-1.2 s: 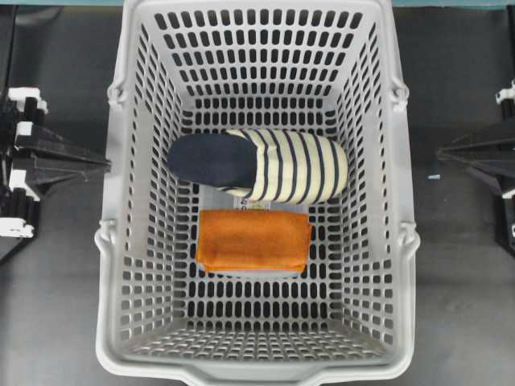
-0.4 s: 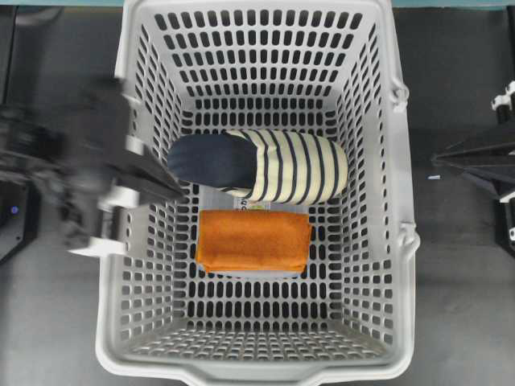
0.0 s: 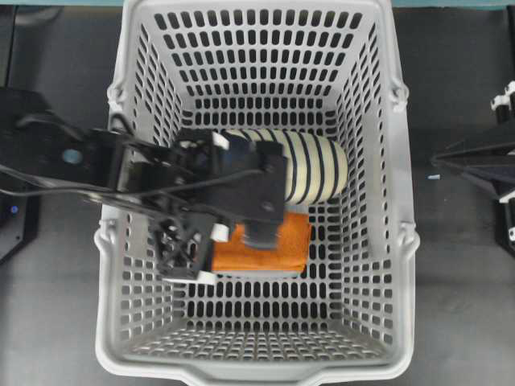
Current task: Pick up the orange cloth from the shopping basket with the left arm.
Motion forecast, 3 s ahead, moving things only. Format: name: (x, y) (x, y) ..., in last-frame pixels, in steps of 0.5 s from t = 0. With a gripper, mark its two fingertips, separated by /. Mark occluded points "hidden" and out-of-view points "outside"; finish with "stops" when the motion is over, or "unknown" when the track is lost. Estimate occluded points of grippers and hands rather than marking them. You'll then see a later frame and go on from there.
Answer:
orange cloth: (253, 240) (253, 240) (253, 240) (253, 240) (255, 235) (256, 230) (257, 226)
robot's left gripper: (249, 220)/(248, 226) (270, 203)/(265, 257) (278, 210)/(272, 271) (271, 221)/(266, 265) (278, 229)/(277, 239) (270, 200)/(269, 214) (268, 198)/(267, 212)

